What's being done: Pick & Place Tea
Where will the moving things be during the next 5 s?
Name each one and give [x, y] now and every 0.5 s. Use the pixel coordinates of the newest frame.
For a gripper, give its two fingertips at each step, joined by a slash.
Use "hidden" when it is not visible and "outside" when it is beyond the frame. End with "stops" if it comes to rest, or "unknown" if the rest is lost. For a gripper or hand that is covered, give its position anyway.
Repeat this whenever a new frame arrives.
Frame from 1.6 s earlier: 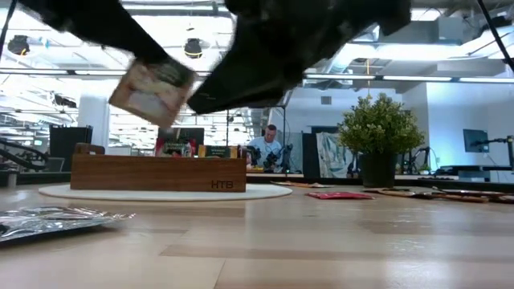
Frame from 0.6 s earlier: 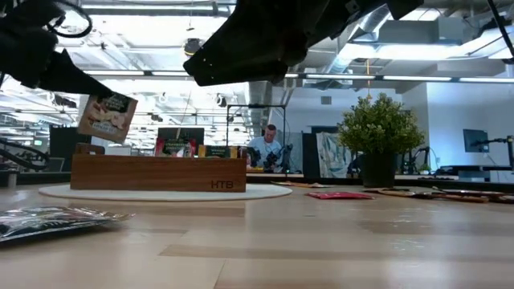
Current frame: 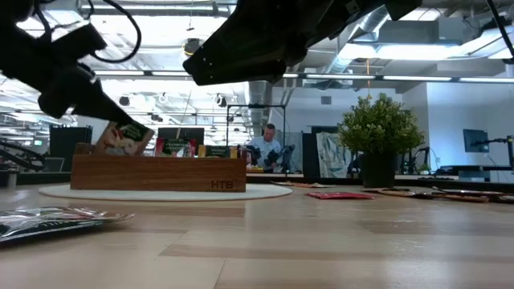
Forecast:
brown tea packet: [123, 143] [128, 151] [132, 160] [135, 163] stops
robot's left gripper: [131, 119]/[131, 119] [137, 129]/[137, 129] [137, 139]/[139, 141] [152, 108]/[158, 113] [167, 58]/[167, 50] [207, 82]/[207, 84] [219, 92]/[218, 93] [218, 94]/[216, 93] [213, 104]/[210, 102] [215, 100]/[212, 99] [249, 81]/[248, 74]
robot's right gripper: [191, 71]/[196, 80] [192, 72]/[197, 81] [193, 68]/[197, 79] [200, 80]/[204, 88] [332, 101]/[331, 99] outside outside outside outside outside [390, 105]/[390, 105]

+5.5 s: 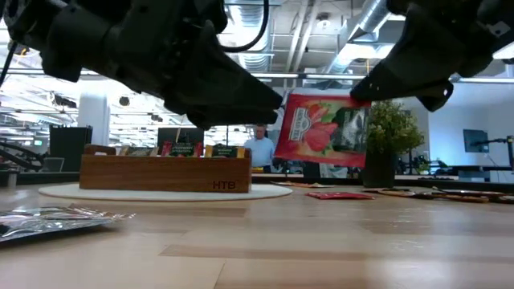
brown tea packet: [138, 165] [138, 165] [138, 165] [138, 165] [138, 165] [138, 165] [138, 165] [138, 165] [147, 165] [156, 165] [156, 165]
red strawberry tea packet: [324, 129] [323, 114] [310, 107] [287, 51] [285, 60] [281, 128] [276, 196] [276, 196] [277, 200] stops
wooden tea box: [165, 171] [165, 171] [165, 171] [165, 171] [165, 171] [165, 171] [165, 171] [165, 171] [174, 171] [183, 172] [183, 172]
round white mat: [165, 191] [165, 191] [165, 191] [165, 191] [165, 191] [165, 191] [165, 191] [165, 191] [174, 193] [182, 194] [181, 194]
robot's left gripper: [277, 117]/[281, 103] [314, 114]/[321, 100] [299, 109]/[299, 108] [276, 47]/[276, 46] [272, 80]/[273, 78] [256, 103]/[261, 103] [273, 170]/[275, 174] [313, 152]/[313, 152] [268, 202]/[268, 202] [265, 138]/[265, 138] [175, 118]/[175, 118]
robot's right gripper: [355, 99]/[355, 99] [353, 87]/[353, 87] [366, 89]/[364, 99] [290, 48]/[298, 61] [307, 45]/[307, 45] [321, 128]/[321, 128] [323, 196]/[328, 197] [383, 168]/[378, 171] [371, 169]/[368, 171] [352, 144]/[350, 150] [284, 198]/[285, 199]

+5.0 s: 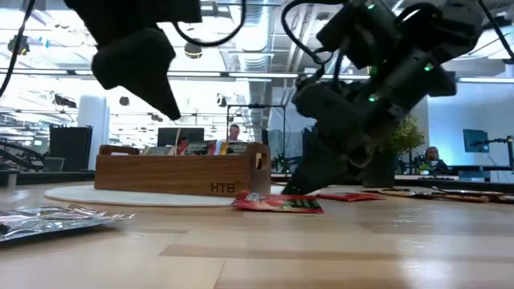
brown tea packet: [156, 165] [133, 165] [126, 165] stops
red strawberry tea packet: [278, 204] [259, 198] [263, 196] [258, 196] [272, 198] [300, 203] [328, 207] [335, 203] [338, 187] [322, 162] [303, 149]
wooden tea box: [183, 172] [159, 171] [154, 171] stops
round white mat: [181, 194] [157, 192] [152, 190] stops
robot's left gripper: [175, 118]/[175, 118] [162, 110]/[162, 110] [157, 120]/[157, 120] [188, 120]/[188, 120] [201, 112]/[201, 112] [265, 152]/[265, 152] [311, 180]/[311, 180] [307, 223]/[307, 223] [293, 195]/[293, 195] [310, 91]/[317, 84] [299, 143]/[311, 141]
robot's right gripper: [284, 198]/[285, 199] [264, 196]/[264, 196] [259, 180]/[259, 180] [252, 172]/[252, 172] [269, 203]/[269, 203] [387, 147]/[387, 147] [388, 195]/[393, 209] [337, 171]/[351, 199] [368, 198]/[368, 199] [343, 148]/[343, 148] [329, 138]/[329, 138]

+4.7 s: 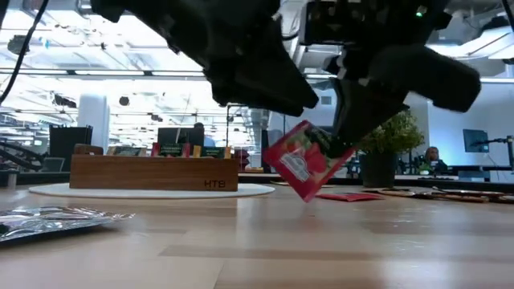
red strawberry tea packet: [309, 159] [299, 143] [264, 123] [187, 113] [176, 130] [168, 144] [157, 156] [161, 153] [166, 150] [167, 153] [167, 158]
robot's left gripper: [301, 115]/[314, 107] [311, 128]/[318, 126] [273, 115]/[273, 115] [183, 95]/[183, 95] [183, 127]/[183, 127] [182, 135]/[184, 134] [177, 118]/[182, 120] [160, 137]/[161, 138] [166, 142]/[166, 142] [171, 140]/[171, 140] [176, 130]/[176, 137]
robot's right gripper: [334, 153]/[334, 153] [328, 135]/[328, 135] [343, 119]/[341, 110] [312, 113]/[315, 104] [294, 107]/[299, 102] [300, 104]/[303, 99] [300, 104]/[302, 99] [298, 105]/[301, 100] [297, 105]/[300, 101] [296, 104]/[299, 100] [292, 101]/[296, 98]

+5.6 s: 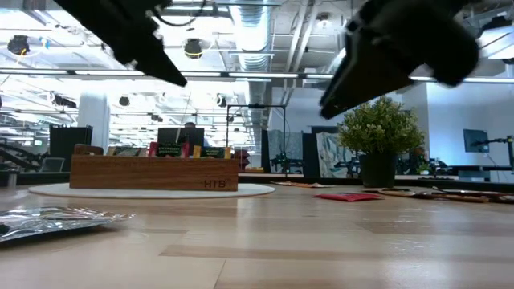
yellow tea packet: [464, 193] [464, 193] [464, 193] [464, 193] [464, 193] [459, 193] [447, 193] [435, 192] [434, 191] [418, 157] [351, 67]
robot's left gripper: [184, 81]/[187, 83] [183, 67]/[183, 67] [188, 85]/[188, 85] [169, 69]/[169, 69] [167, 68]/[167, 68] [167, 69]/[167, 69] [167, 69]/[167, 69] [165, 72]/[165, 72] [165, 72]/[165, 72] [168, 70]/[168, 70] [211, 54]/[215, 49]
robot's right gripper: [327, 113]/[325, 106] [401, 51]/[394, 51] [399, 137]/[394, 135] [402, 158]/[398, 156] [481, 164]/[474, 164] [499, 193]/[499, 192] [423, 168]/[423, 168] [462, 176]/[466, 178] [460, 195]/[466, 198] [455, 171]/[456, 171] [354, 76]/[354, 76]

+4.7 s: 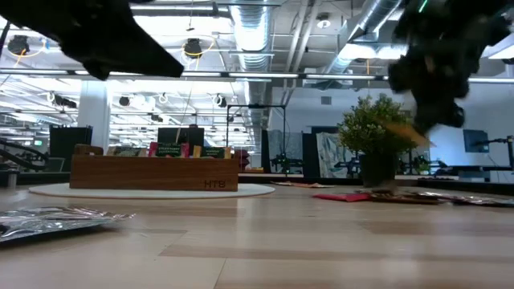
yellow tea packet: [408, 134] [323, 46] [285, 50] [275, 45] [250, 37] [220, 47] [211, 111] [209, 150] [211, 157] [210, 162] [210, 162]
robot's left gripper: [183, 70]/[183, 70] [231, 30]/[242, 22] [261, 26]/[279, 29] [268, 33]/[273, 34] [262, 9]/[262, 9] [213, 35]/[213, 35] [212, 104]/[212, 104] [210, 141]/[210, 141] [213, 141]/[212, 143] [226, 101]/[227, 109] [224, 76]/[228, 78]
robot's right gripper: [412, 136]/[412, 136] [325, 49]/[325, 49] [290, 66]/[290, 66] [290, 59]/[290, 59] [284, 48]/[287, 57] [280, 49]/[288, 71] [286, 46]/[291, 70] [286, 47]/[291, 69] [286, 46]/[290, 69] [286, 48]/[290, 71] [310, 97]/[312, 111]

